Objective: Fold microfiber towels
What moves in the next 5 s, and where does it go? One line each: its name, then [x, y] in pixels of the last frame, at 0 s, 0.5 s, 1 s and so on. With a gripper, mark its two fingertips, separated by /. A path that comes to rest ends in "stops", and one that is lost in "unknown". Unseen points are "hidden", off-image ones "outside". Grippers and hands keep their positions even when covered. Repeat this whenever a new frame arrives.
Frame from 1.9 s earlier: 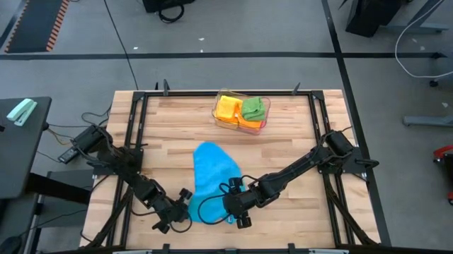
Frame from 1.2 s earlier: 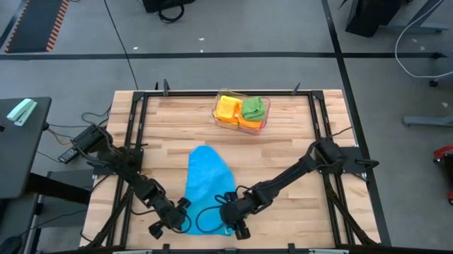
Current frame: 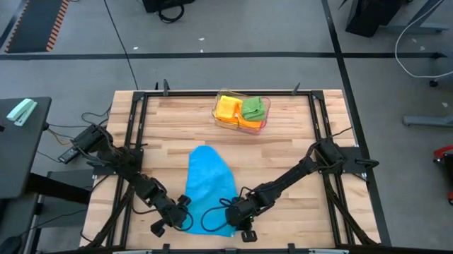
blue microfiber towel: [209, 193] [210, 193] [214, 190] [218, 188] [218, 177] [222, 176] [227, 192] [224, 185] [217, 158] [213, 147] [219, 178]
robot's left gripper: [181, 227]/[181, 228] [183, 227]/[183, 227] [177, 217]/[177, 217] [182, 179]/[182, 179] [191, 153]/[190, 153] [196, 193]/[195, 194] [203, 218]/[203, 218] [200, 187]/[199, 187] [188, 110]/[188, 111] [190, 174]/[190, 174] [189, 202]/[188, 202]
robot's right gripper: [236, 230]/[235, 228] [237, 223]/[237, 223] [238, 215]/[237, 215] [239, 166]/[239, 166] [236, 130]/[236, 129] [244, 180]/[244, 180] [251, 196]/[251, 196] [242, 166]/[242, 166] [246, 93]/[246, 93] [242, 158]/[242, 158] [251, 189]/[251, 188]

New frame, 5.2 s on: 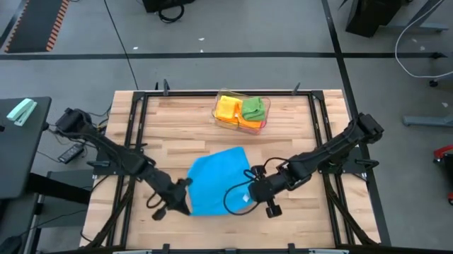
blue microfiber towel: [221, 183] [221, 187] [220, 184] [220, 180] [220, 176] [220, 175] [219, 173] [219, 173] [220, 173] [222, 172] [225, 173]
robot's left gripper: [190, 214]/[190, 214] [189, 225]/[189, 226] [192, 210]/[191, 210] [190, 190]/[190, 191] [191, 180]/[191, 181] [192, 168]/[192, 169] [187, 167]/[187, 167] [187, 167]/[187, 168] [190, 163]/[189, 170] [192, 181]/[191, 187] [192, 183]/[190, 189]
robot's right gripper: [252, 198]/[252, 197] [254, 213]/[254, 213] [245, 188]/[245, 187] [242, 171]/[242, 171] [241, 155]/[241, 155] [238, 150]/[238, 149] [237, 147]/[237, 147] [242, 152]/[243, 145] [240, 160]/[240, 153] [229, 182]/[228, 174] [249, 185]/[249, 178]

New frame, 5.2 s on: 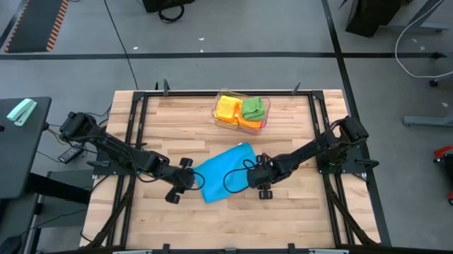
blue microfiber towel: [226, 173] [232, 173] [237, 173] [239, 173] [240, 172] [241, 169] [242, 168] stops
robot's left gripper: [194, 183]/[192, 189] [197, 185]/[195, 190] [198, 185]/[196, 193] [206, 181]/[205, 189] [212, 177]/[210, 185] [215, 170]/[214, 178] [218, 166]/[218, 174] [219, 163]/[219, 171] [219, 161]/[219, 169] [219, 159]/[219, 164] [218, 166]/[218, 167]
robot's right gripper: [258, 183]/[257, 176] [261, 181]/[261, 173] [240, 180]/[240, 172] [236, 179]/[236, 171] [235, 179]/[236, 171] [234, 179]/[235, 172] [233, 183]/[234, 175] [240, 182]/[241, 175] stops

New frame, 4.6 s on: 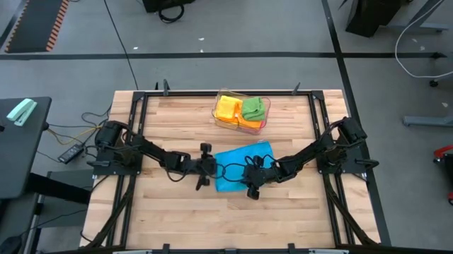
blue microfiber towel: [245, 167] [245, 169] [245, 172] [246, 174] [246, 174] [246, 174] [246, 174] [246, 176] [246, 185] stops
robot's left gripper: [219, 160]/[219, 164] [218, 163]/[217, 165] [217, 163]/[216, 169] [216, 159]/[216, 166] [216, 162]/[215, 163] [215, 159]/[215, 160] [215, 159]/[212, 162] [212, 149]/[209, 152] [218, 163]/[217, 164] [221, 176]/[220, 177] [215, 191]/[215, 191]
robot's right gripper: [241, 182]/[242, 175] [242, 183]/[243, 177] [243, 188]/[244, 183] [243, 188]/[244, 183] [243, 188]/[243, 182] [243, 188]/[243, 182] [243, 188]/[243, 182] [243, 188]/[244, 183] [247, 200]/[247, 195] [260, 192]/[260, 187] [266, 182]/[265, 178]

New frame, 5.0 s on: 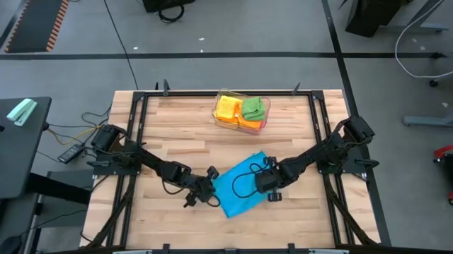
blue microfiber towel: [246, 184] [246, 177] [247, 169] [248, 169] [248, 169] [245, 170] stops
robot's left gripper: [215, 191]/[215, 191] [217, 193]/[217, 193] [219, 191]/[216, 195] [225, 186]/[221, 192] [223, 185]/[221, 187] [220, 193]/[220, 193] [223, 192]/[222, 193] [224, 189]/[224, 191] [225, 186]/[224, 187] stops
robot's right gripper: [266, 182]/[265, 178] [260, 157]/[259, 155] [257, 167]/[257, 164] [245, 180]/[246, 171] [240, 195]/[241, 186] [235, 208]/[236, 199] [235, 206]/[237, 198] [233, 202]/[235, 193] [237, 200]/[239, 193] [240, 205]/[240, 202] [244, 212]/[244, 208]

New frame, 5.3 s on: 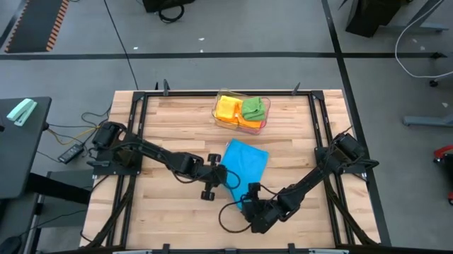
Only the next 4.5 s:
blue microfiber towel: [243, 171] [244, 170] [244, 169] [244, 169] [244, 168] [244, 168] [244, 167] [244, 168] [242, 176] [241, 183]
robot's left gripper: [223, 180]/[223, 181] [223, 174]/[223, 175] [222, 174]/[222, 175] [222, 174]/[222, 175] [222, 174]/[222, 175] [222, 170]/[222, 171] [223, 168]/[223, 168] [223, 168]/[223, 169] [219, 180]/[218, 182] [216, 193]/[215, 194]
robot's right gripper: [241, 212]/[241, 201] [237, 210]/[237, 196] [229, 209]/[231, 196] [236, 205]/[240, 193] [234, 210]/[237, 198] [236, 209]/[236, 199] [233, 203]/[234, 193] [234, 201]/[234, 198] [237, 210]/[237, 208] [239, 216]/[239, 214]

